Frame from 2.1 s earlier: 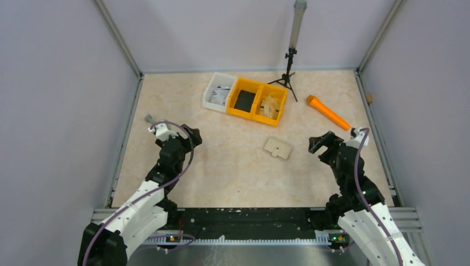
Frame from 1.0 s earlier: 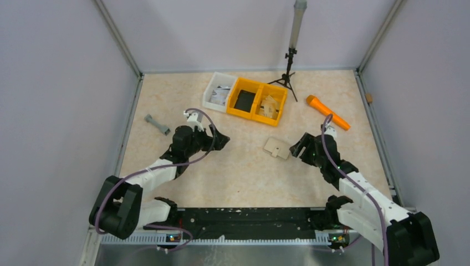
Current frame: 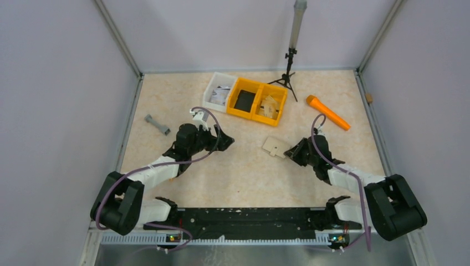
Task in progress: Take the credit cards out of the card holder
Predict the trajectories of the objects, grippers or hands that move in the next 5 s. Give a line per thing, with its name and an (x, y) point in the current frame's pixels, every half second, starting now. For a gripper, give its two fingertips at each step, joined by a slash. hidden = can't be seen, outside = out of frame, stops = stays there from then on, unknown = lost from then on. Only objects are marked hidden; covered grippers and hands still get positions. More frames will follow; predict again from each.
beige card holder: (276, 148) (272, 150) (267, 152) (260, 154) (256, 151) (253, 149) (267, 181) (275, 189) hidden hidden (275, 189)
robot's left gripper: (220, 138)/(233, 139) (225, 139)/(238, 141) (233, 137)/(243, 143) (243, 140)/(246, 148) (252, 150)/(250, 155) (251, 151)/(250, 154) (249, 149)/(249, 149) (254, 149)/(262, 155) (272, 175)/(284, 187) (274, 191)/(281, 200) (276, 202)/(277, 203)
robot's right gripper: (286, 153)/(287, 153) (285, 146)/(285, 146) (275, 149)/(275, 149) (264, 151)/(264, 151) (261, 148)/(261, 148) (260, 145)/(260, 145) (264, 141)/(271, 136) (282, 145)/(296, 146) (330, 132)/(344, 144) (346, 133)/(359, 146) (342, 133)/(356, 145)

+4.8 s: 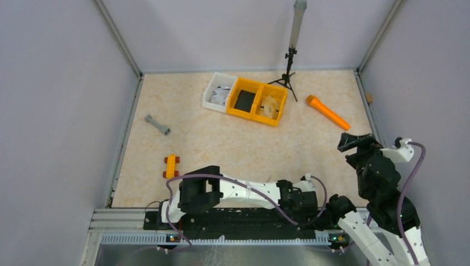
beige card holder: (275, 189) hidden (260, 162) (258, 148) (253, 163) (246, 169) (242, 168) (242, 168) (245, 172) stops
robot's left gripper: (274, 199)/(279, 206) (270, 199)/(270, 199) (257, 160)/(257, 160) (253, 141)/(253, 141) (256, 158)/(256, 158) (234, 153)/(234, 153) (216, 160)/(230, 157) (227, 165)/(235, 167) (234, 171)/(234, 171) (226, 167)/(235, 168) (229, 167)/(236, 168)
robot's right gripper: (344, 133)/(358, 145) (333, 133)/(346, 143) (293, 143)/(304, 149) (283, 139)/(284, 150) (284, 138)/(290, 151) (282, 144)/(290, 156) (279, 149)/(290, 161) (273, 152)/(285, 163) (265, 158)/(276, 165) (259, 171)/(269, 175) (255, 174)/(260, 177)

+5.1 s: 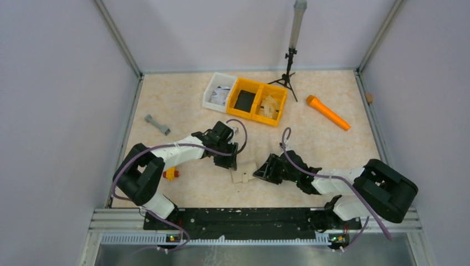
beige card holder: (244, 172) (244, 168) (246, 159) (245, 157) (242, 159) (242, 157) (241, 152) (241, 148) (240, 146) stops
robot's left gripper: (230, 167)/(236, 168) (229, 167)/(234, 168) (226, 145)/(239, 148) (239, 147)/(243, 155) (238, 155)/(239, 160) (238, 157)/(239, 160) (239, 159)/(239, 159) (238, 151)/(238, 151) stops
robot's right gripper: (254, 174)/(259, 176) (254, 170)/(254, 170) (258, 150)/(258, 150) (256, 156)/(256, 156) (256, 152)/(256, 152) (254, 147)/(254, 147) (255, 144)/(255, 144) (248, 145)/(263, 142) (243, 144)/(255, 144) (240, 143)/(248, 144) (246, 144)/(247, 144)

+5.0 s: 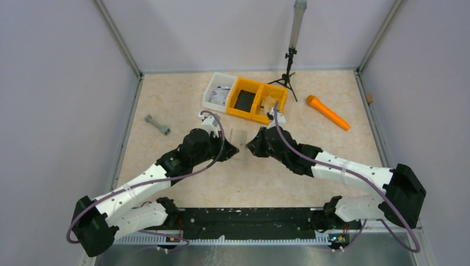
beige card holder: (238, 143) (236, 140) (242, 135) (249, 130) (250, 129) (252, 129) (253, 128) (254, 126) (254, 127) (255, 130) (256, 136)
robot's left gripper: (237, 149)/(237, 149) (235, 148)/(235, 148) (242, 140)/(242, 140) (249, 136)/(249, 136) (250, 135)/(250, 135) (251, 135)/(251, 135) (251, 134)/(251, 134) (253, 133)/(253, 133) (253, 132)/(253, 132) (250, 139)/(254, 138) (249, 143)/(256, 144)
robot's right gripper: (248, 145)/(248, 145) (257, 147)/(268, 148) (250, 149)/(260, 146) (262, 130)/(266, 131) (264, 132)/(267, 134) (264, 130)/(265, 131) (268, 128)/(268, 129) (268, 129)/(268, 129) (264, 129)/(264, 129) (264, 126)/(264, 126) (263, 136)/(263, 136)

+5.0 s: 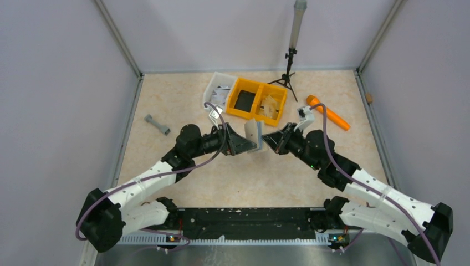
beige card holder: (256, 136) (250, 145) (252, 152) (256, 158) (259, 168) (260, 170) (261, 170) (268, 158) (263, 142) (257, 141) (257, 138)
robot's left gripper: (249, 143)/(256, 144) (247, 146)/(257, 146) (246, 146)/(256, 147) (245, 154)/(251, 155) (233, 167)/(242, 167) (228, 172)/(238, 172) (229, 173)/(239, 172) (230, 167)/(239, 166) (240, 153)/(242, 153) stops
robot's right gripper: (263, 136)/(263, 136) (260, 141)/(260, 141) (262, 140)/(262, 140) (265, 151)/(265, 151) (269, 164)/(269, 164) (266, 168)/(277, 169) (266, 171)/(267, 171) (270, 157)/(270, 157) (264, 142)/(264, 142) (258, 143)/(258, 143) (256, 139)/(256, 139)

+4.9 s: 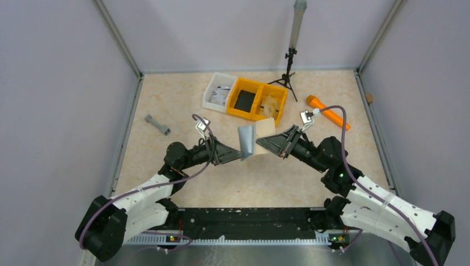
beige card holder: (257, 138) (257, 139) (252, 145) (252, 147) (253, 150) (247, 163) (245, 171) (245, 172) (245, 175) stops
robot's left gripper: (242, 154)/(242, 153) (242, 150)/(238, 151) (240, 154)/(238, 156) (238, 156)/(238, 156) (238, 158)/(238, 158) (233, 170)/(233, 170) (235, 176)/(235, 176) (233, 175)/(236, 176) (236, 175)/(237, 176) (232, 178)/(233, 178) (218, 177)/(220, 177)
robot's right gripper: (258, 139)/(258, 139) (258, 139)/(258, 139) (256, 147)/(256, 147) (257, 149)/(257, 149) (257, 151)/(257, 151) (254, 164)/(267, 166) (247, 162)/(261, 162) (238, 163)/(249, 164) (239, 167)/(248, 168) (241, 172)/(252, 172) (233, 176)/(248, 171)

